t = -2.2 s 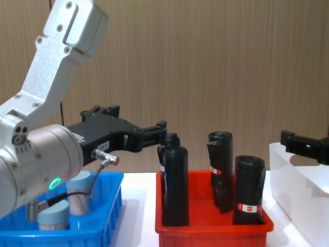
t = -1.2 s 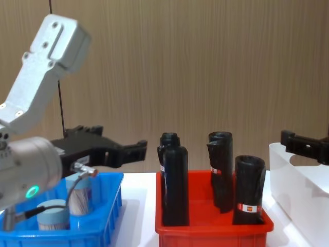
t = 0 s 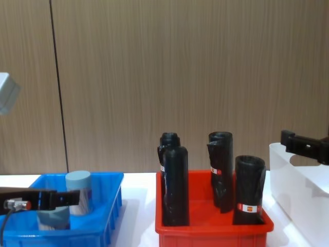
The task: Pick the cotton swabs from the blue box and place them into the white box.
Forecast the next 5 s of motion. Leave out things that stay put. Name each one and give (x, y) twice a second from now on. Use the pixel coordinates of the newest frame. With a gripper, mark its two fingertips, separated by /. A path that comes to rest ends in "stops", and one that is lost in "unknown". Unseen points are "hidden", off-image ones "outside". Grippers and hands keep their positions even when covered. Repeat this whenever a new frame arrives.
cotton swab jar with light blue lid: (54, 223) (54, 223) (56, 221) (58, 219) (60, 217) (73, 198) (93, 169) (120, 154) (149, 148) (167, 152) (171, 157)
left gripper: (30, 192)/(77, 198) (31, 198)/(72, 203) (36, 201)/(71, 207) (43, 202)/(73, 208) (50, 203)/(75, 209) (64, 184)/(87, 191) (84, 152)/(106, 160) (114, 137)/(134, 146) (141, 129)/(159, 139) (159, 131)/(174, 141) (164, 134)/(178, 146)

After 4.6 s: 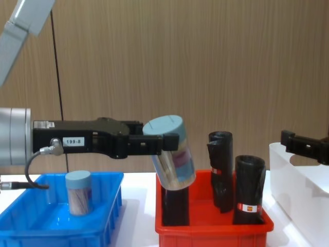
cotton swab jar with light blue lid: (170, 153) (171, 157) (171, 158) (172, 159) (172, 160) (172, 160) (172, 160) (172, 160) (172, 160) (172, 158) (172, 157)
left gripper: (162, 131)/(177, 142) (164, 135)/(178, 147) (165, 135)/(179, 148) (165, 136)/(179, 148) (165, 136)/(179, 149) (165, 136)/(179, 149) (165, 136)/(179, 149) (165, 136)/(179, 149) (165, 136)/(179, 149) (163, 136)/(180, 150) (160, 134)/(181, 152)
right gripper: (283, 137)/(328, 129) (282, 137)/(328, 129) (267, 146)/(308, 134) (251, 155)/(287, 139) (231, 168)/(262, 147) (204, 182)/(232, 158) (181, 187)/(208, 162) (161, 186)/(191, 162) (152, 186)/(180, 163) (151, 184)/(173, 166) (152, 181)/(170, 168)

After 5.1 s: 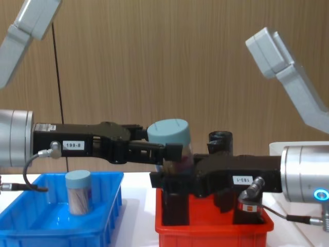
cotton swab jar with light blue lid: (172, 156) (203, 150) (261, 141) (313, 129) (328, 123) hidden hidden hidden hidden hidden hidden
left gripper: (160, 134)/(181, 152) (159, 134)/(181, 152) (159, 134)/(181, 152) (159, 134)/(181, 152) (159, 134)/(181, 152) (159, 134)/(181, 152) (159, 134)/(181, 152) (158, 135)/(184, 154) (156, 135)/(187, 154) (149, 131)/(186, 151) (139, 124)/(180, 144)
right gripper: (152, 180)/(169, 168) (183, 173)/(202, 161) (238, 161)/(261, 150) (293, 146)/(314, 136) (317, 136)/(328, 128) outside outside outside (302, 155)/(328, 144) (289, 147)/(328, 137) (285, 141)/(328, 132)

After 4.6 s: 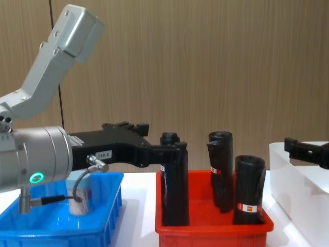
black garbage bag roll: (249, 201) (249, 201) (249, 201) (249, 201) (249, 201) (249, 201) (249, 201) (249, 201) (249, 199) (249, 189) (265, 140)
left gripper: (148, 130)/(185, 150) (136, 122)/(178, 141) (124, 115)/(170, 133) (117, 110)/(164, 127) stops
right gripper: (286, 145)/(328, 135) (284, 140)/(328, 131) (283, 137)/(328, 129) (282, 138)/(328, 129) (275, 144)/(320, 135) (258, 158)/(300, 147) (233, 170)/(270, 157) (225, 177)/(261, 164) (231, 173)/(254, 164) (236, 160)/(252, 154) (256, 108)/(272, 103)

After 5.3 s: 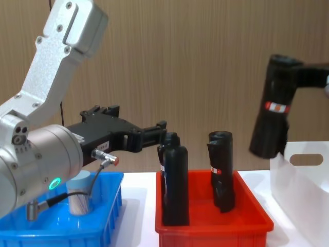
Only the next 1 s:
black garbage bag roll: (276, 107) (310, 98) (327, 123)
right gripper: (271, 72)/(287, 69) (303, 66)/(322, 63) (318, 92)/(328, 89)

